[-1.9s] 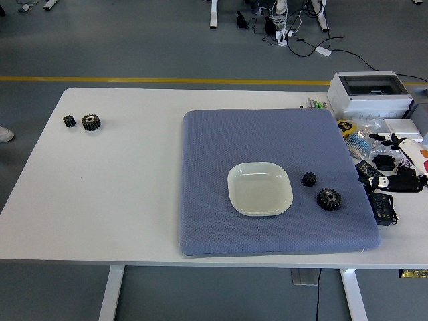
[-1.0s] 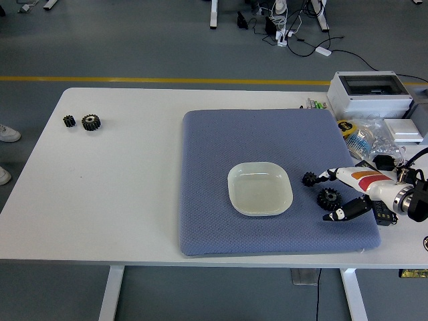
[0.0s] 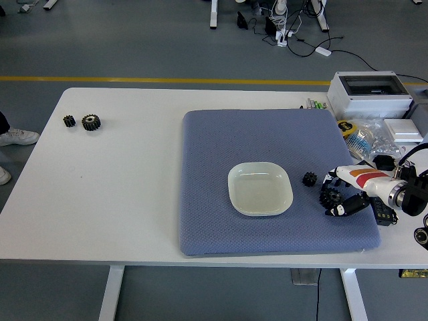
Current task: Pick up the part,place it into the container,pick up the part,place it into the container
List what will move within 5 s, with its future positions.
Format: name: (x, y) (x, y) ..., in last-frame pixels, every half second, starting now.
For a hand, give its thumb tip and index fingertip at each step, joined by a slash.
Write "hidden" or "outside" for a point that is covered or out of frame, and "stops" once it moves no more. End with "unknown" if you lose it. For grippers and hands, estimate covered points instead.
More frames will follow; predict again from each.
large black gear: (330, 199) (333, 199) (327, 194) (306, 177) (258, 179) (261, 187) (266, 197) stops
white and black robot hand: (326, 213)/(322, 191) (327, 207)/(324, 191) (321, 202)/(318, 185) (300, 186)/(297, 168) (253, 189)/(250, 170) (255, 199)/(241, 169) (261, 185)/(239, 132) (298, 177)/(279, 134) (310, 181)/(300, 154) (310, 190)/(305, 169) (309, 188)/(306, 171)

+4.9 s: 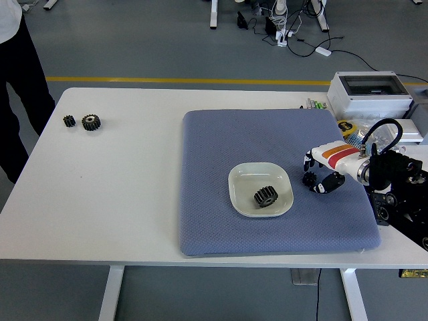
small black gear: (309, 179) (309, 180) (309, 179) (311, 169) (288, 171) (268, 176) (265, 186) (267, 188) (267, 189) (268, 189) (264, 191)
white and black robot hand: (310, 189)/(306, 171) (309, 186)/(308, 174) (309, 185)/(308, 173) (310, 174)/(311, 162) (287, 177)/(287, 165) (268, 182)/(267, 170) (266, 194)/(263, 179) (268, 195)/(265, 181) (269, 196)/(266, 183) (270, 196)/(267, 182) (271, 199)/(262, 179)

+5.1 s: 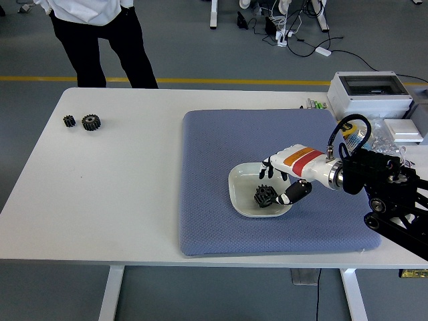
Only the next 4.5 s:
small black gear: (263, 192) (245, 203) stops
white and black robot hand: (271, 199)/(261, 179) (281, 189)/(270, 164) (280, 150)/(278, 116) (319, 110)/(302, 73) (408, 74)/(367, 65) (427, 125)/(390, 94) (427, 144)/(390, 114) (426, 127)/(384, 117) (426, 120)/(382, 118) (417, 126)/(376, 123)

